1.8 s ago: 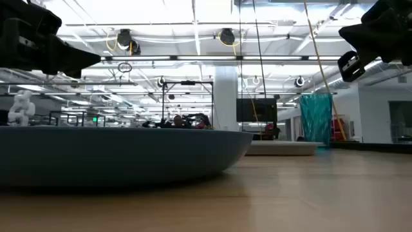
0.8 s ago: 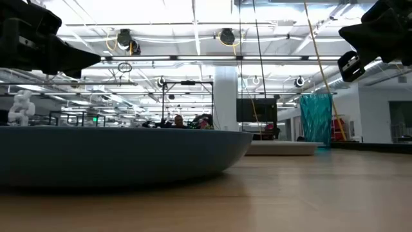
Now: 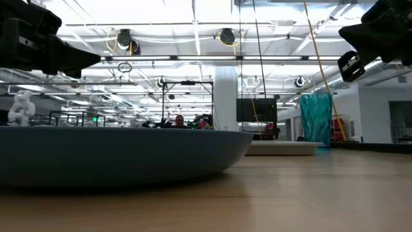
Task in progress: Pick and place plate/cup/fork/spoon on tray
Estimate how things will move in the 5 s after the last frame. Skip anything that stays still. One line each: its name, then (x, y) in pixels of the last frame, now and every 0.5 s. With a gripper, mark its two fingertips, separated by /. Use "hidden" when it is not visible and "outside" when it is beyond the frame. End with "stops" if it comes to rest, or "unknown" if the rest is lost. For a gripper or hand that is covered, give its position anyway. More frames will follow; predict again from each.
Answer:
robot's left gripper: (100, 59)/(99, 59) (100, 59)/(99, 59) (100, 59)/(99, 59) (100, 59)/(99, 59) (100, 59)/(99, 59) (100, 59)/(99, 59) (100, 54)/(100, 53) outside outside outside outside
robot's right gripper: (343, 39)/(343, 39) (343, 39)/(343, 39) (343, 39)/(343, 39) (343, 39)/(343, 39) (343, 39)/(343, 39) (343, 39)/(343, 39) (343, 32)/(343, 32) (337, 21)/(337, 21) (337, 21)/(337, 21) (326, 39)/(326, 39) (315, 48)/(315, 48)

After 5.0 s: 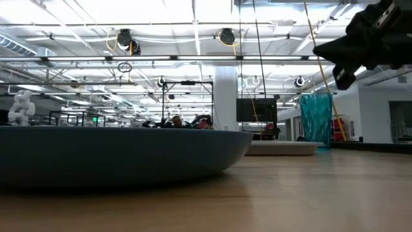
blue-gray plate: (103, 157) (103, 157) (103, 157) (103, 157) (111, 152) (134, 115) (165, 58) (195, 0) (197, 8) (198, 16) (206, 76)
robot's left gripper: outside outside (7, 44)/outside (6, 140)/outside outside outside outside outside outside outside (188, 19)/(187, 19)
robot's right gripper: (315, 48)/(315, 48) (303, 35)/(303, 35) (305, 18)/(305, 18) (308, 15)/(308, 15) (308, 16)/(308, 16) outside (308, 2)/(308, 2) (314, 14)/(314, 14) (315, 14)/(315, 14) (309, 27)/(309, 27) (305, 36)/(305, 36)

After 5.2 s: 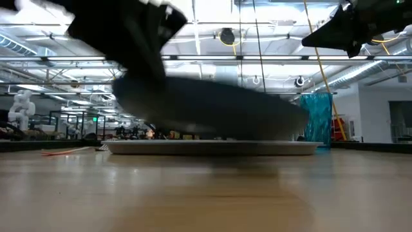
blue-gray plate: (210, 110) (198, 144) (196, 154) stops
translucent teal cup: (316, 121) (316, 121) (316, 121) (316, 121) (316, 121) (316, 121) (318, 119) (291, 105) (267, 87) (262, 108) (264, 114)
robot's left gripper: (160, 89)/(159, 89) (117, 129)/(111, 129) (136, 122)/(118, 123) (146, 26)/(132, 18) (154, 32)/(142, 27) (156, 33)/(144, 28) (163, 25)/(151, 20) (185, 27)/(177, 22) (202, 9)/(195, 4) stops
robot's right gripper: (305, 38)/(305, 38) (298, 31)/(298, 31) (300, 72)/(302, 72) (293, 82)/(300, 81) (301, 90)/(309, 87) (308, 97)/(312, 95) (310, 98)/(310, 98) (285, 82)/(285, 82) (264, 66)/(264, 66) (260, 88)/(260, 88) (262, 91)/(262, 91)

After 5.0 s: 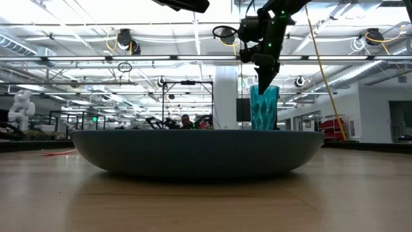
blue-gray plate: (198, 154) (198, 154) (198, 154) (198, 154) (198, 154) (198, 154) (198, 154) (203, 115) (203, 49) (206, 53) (212, 74)
robot's left gripper: (204, 7)/(197, 2) (204, 7)/(196, 1) (204, 7)/(196, 1) (201, 9)/(193, 3) (115, 16)/(96, 7) (49, 53)/outside (122, 157)/(64, 178) (108, 138)/(105, 139) outside (176, 32)/(176, 32) (201, 58)/(201, 58)
robot's right gripper: (262, 91)/(262, 91) (262, 98)/(263, 98) (260, 97)/(261, 96) (251, 87)/(255, 86) (253, 38)/(256, 43) (265, 16)/(259, 29) (283, 28)/(275, 43) (285, 30)/(276, 45) (287, 22)/(277, 35) (302, 18)/(292, 34) outside/(304, 15)

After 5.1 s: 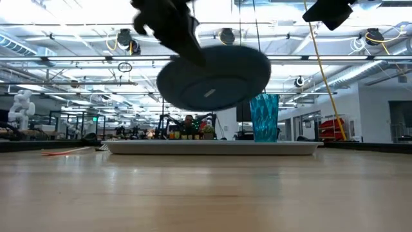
blue-gray plate: (214, 78) (210, 121) (212, 128) (212, 131) (214, 140) (214, 140) (216, 140) (220, 140) stops
robot's left gripper: (206, 65)/(206, 65) (210, 116)/(210, 116) (213, 126)/(213, 127) (215, 125)/(215, 126) (207, 116)/(207, 119) (167, 111)/(169, 115) (164, 134)/(166, 138) (161, 127)/(163, 131) (142, 106)/(145, 106) (109, 119)/(113, 121) (73, 141)/(79, 144)
robot's right gripper: outside/(306, 16) (330, 7)/(319, 25) (328, 9)/(318, 25) (327, 4)/(316, 21) outside/(314, 16) outside/(320, 11) outside/(320, 10) outside/(320, 11) outside/(318, 9) outside outside

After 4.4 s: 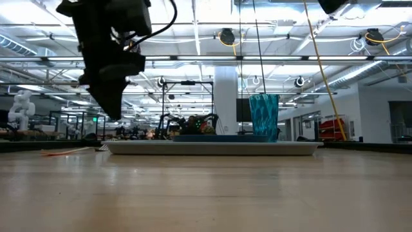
orange-handled fork: (75, 151) (75, 151) (75, 151) (75, 151) (75, 151) (76, 151) (85, 141) (110, 118) (149, 110) (157, 122) (165, 127)
white tray: (212, 148) (212, 148) (212, 148) (212, 148) (212, 148) (218, 148) (222, 148) stops
robot's left gripper: (115, 119)/(119, 120) (75, 138)/(81, 141) (79, 151)/(86, 154) (90, 149)/(97, 151) (89, 154)/(96, 156) (93, 155)/(94, 155) (95, 142)/(95, 142) (135, 108)/(135, 108) (163, 100)/(163, 100) (160, 119)/(161, 118) (178, 129)/(179, 129)

